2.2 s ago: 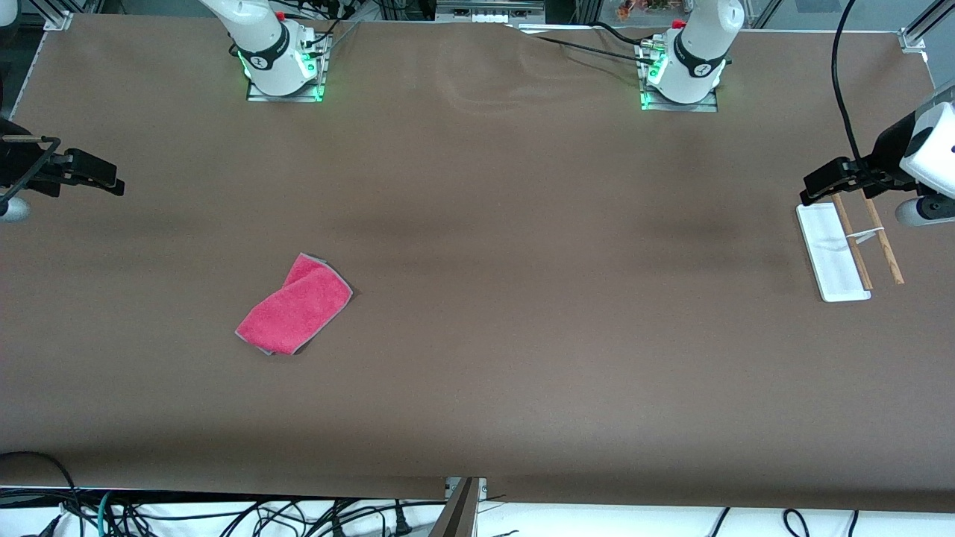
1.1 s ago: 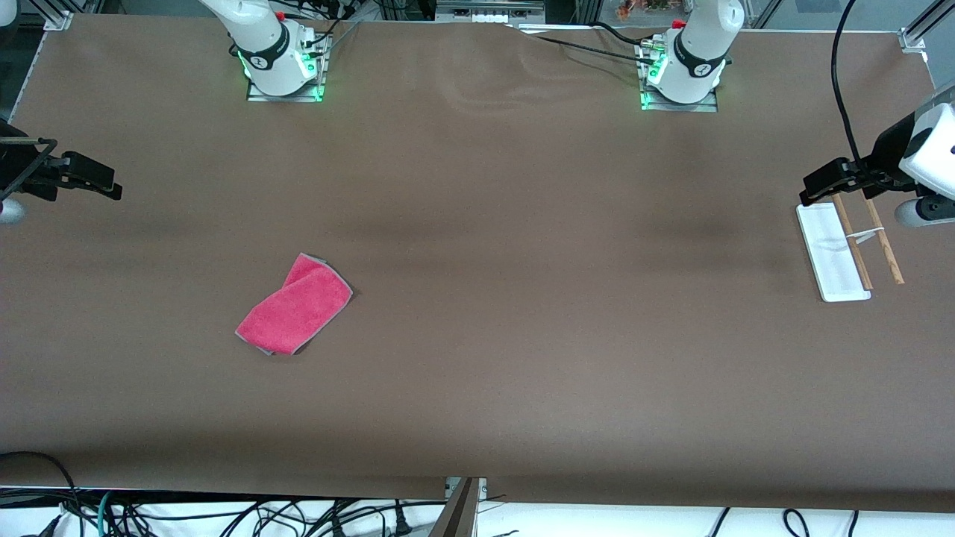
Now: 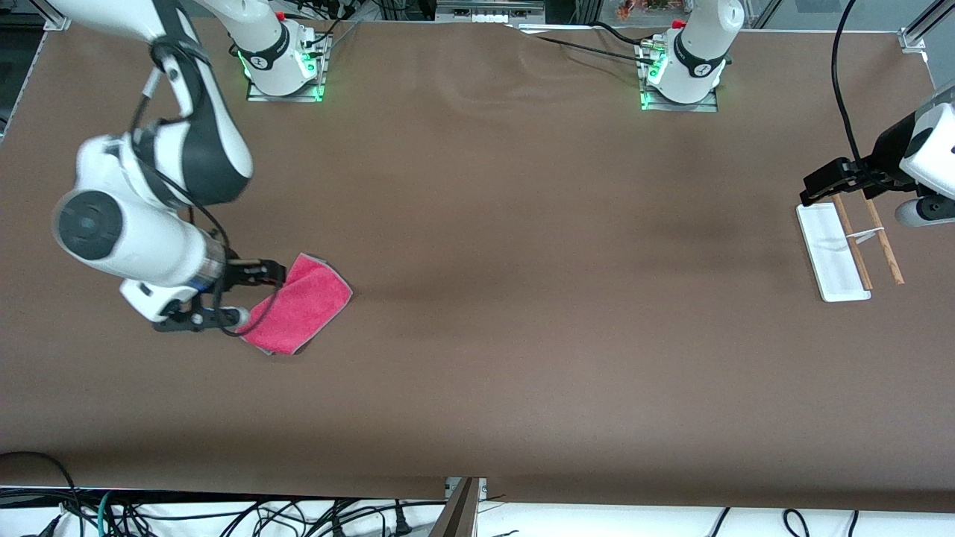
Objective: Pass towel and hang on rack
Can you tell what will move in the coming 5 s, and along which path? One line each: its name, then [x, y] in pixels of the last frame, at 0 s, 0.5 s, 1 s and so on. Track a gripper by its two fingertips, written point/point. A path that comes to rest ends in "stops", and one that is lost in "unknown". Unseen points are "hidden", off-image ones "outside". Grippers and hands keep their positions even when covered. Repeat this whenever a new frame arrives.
pink towel: [295, 306] [295, 306] [295, 306] [297, 307] [300, 309] [306, 315] [332, 322] [362, 326] [425, 309] [488, 293] [522, 276]
robot's left gripper: [805, 199]/[862, 192] [805, 200]/[862, 193] [805, 199]/[862, 193] [805, 199]/[862, 193] [805, 199]/[862, 193] [805, 199]/[862, 193] [805, 199]/[862, 193] [805, 199]/[862, 193] [799, 201]/[856, 195] [751, 215]/[807, 214] [714, 223]/[764, 232]
robot's right gripper: [229, 286]/[278, 283] [312, 304]/[354, 304] [325, 296]/[364, 295] [330, 293]/[365, 292] [343, 296]/[349, 296] [332, 308]/[333, 308] [331, 319]/[332, 319] [359, 306]/[360, 306] [445, 277]/[446, 277] [505, 260]/[506, 260] [533, 244]/[534, 244]

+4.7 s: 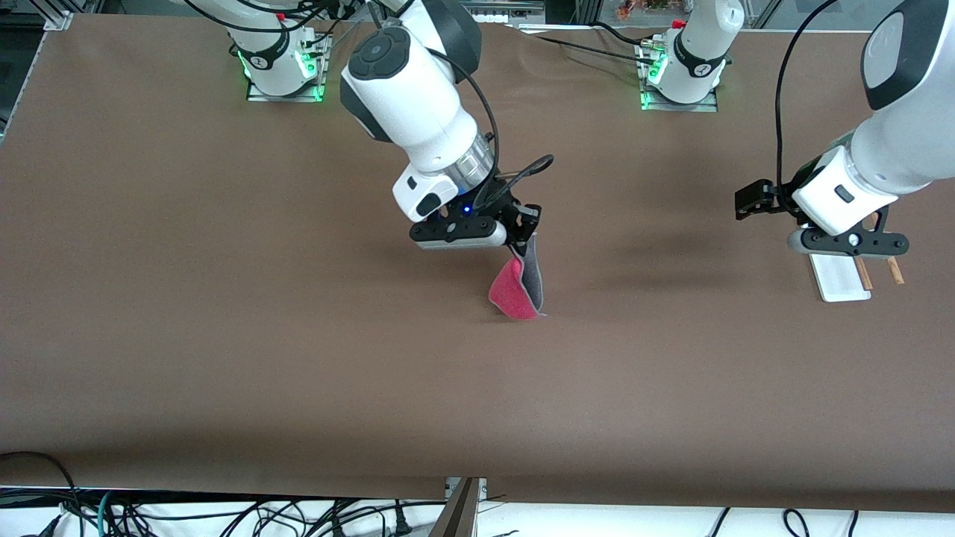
pink towel: [518, 285] [525, 269] [542, 261] [540, 261] [534, 261] [533, 260] [533, 260] [535, 264] [537, 268] [547, 277] [581, 297]
robot's left gripper: [739, 213]/[795, 218] [680, 240]/[725, 254] [597, 267]/[632, 296] [565, 275]/[594, 311] [554, 275]/[582, 311] [549, 276]/[577, 313] [544, 279]/[572, 317] [535, 288]/[556, 318] [543, 304]/[545, 307] [548, 308]/[548, 308] [573, 309]/[574, 310]
robot's right gripper: [520, 253]/[521, 253] [543, 237]/[544, 237] [555, 226]/[556, 226] [556, 226]/[557, 226] [556, 226]/[557, 226] [555, 227]/[556, 227] [555, 227]/[556, 227] [555, 227]/[556, 227] [554, 228]/[555, 228] [553, 229]/[555, 229] [524, 236]/[564, 235]

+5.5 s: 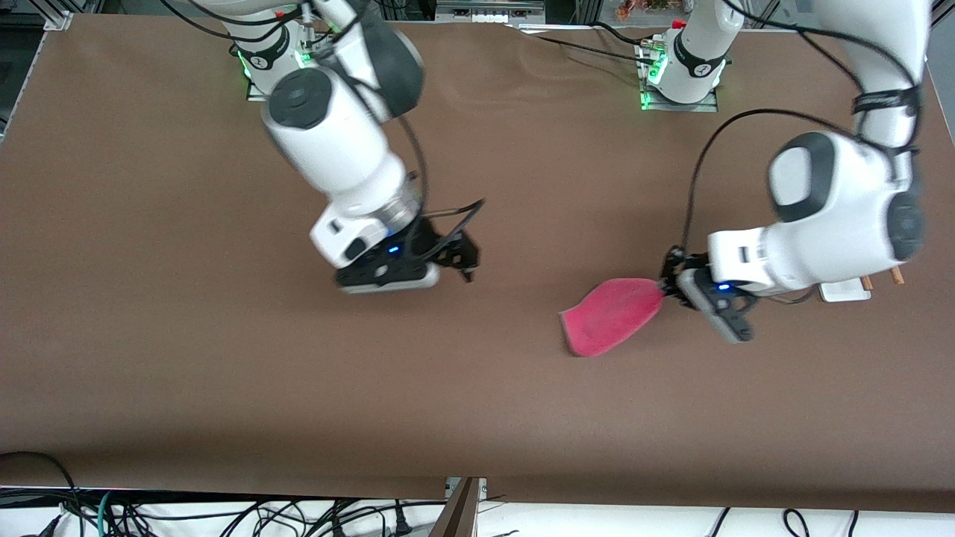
pink towel: [612, 315] [707, 290] [801, 265] [860, 244] [865, 234] [868, 232] [851, 237] stops
robot's left gripper: [656, 290]/[657, 291] [785, 247]/[786, 248] [879, 230]/[879, 231] [935, 203]/[936, 204] outside outside outside outside outside [926, 241]/outside [865, 214]/[917, 232]
robot's right gripper: [414, 283]/[467, 279] [218, 320]/[275, 311] [74, 295]/[134, 297] [55, 252]/[112, 253] [39, 240]/[100, 242] [32, 226]/[94, 228] [38, 228]/[102, 227] stops

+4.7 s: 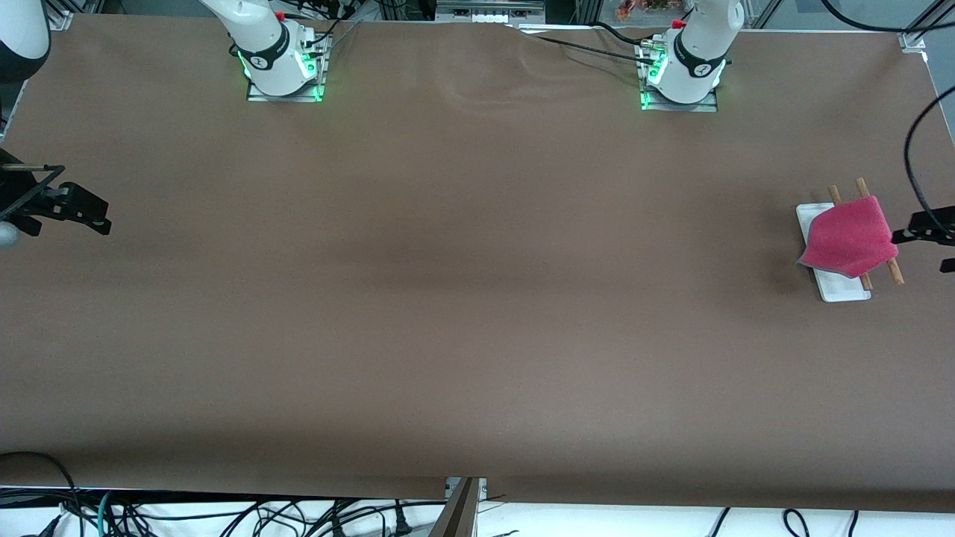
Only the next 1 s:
robot's left gripper: [894, 238]/[940, 264] [846, 195]/[901, 205] [819, 182]/[874, 184]

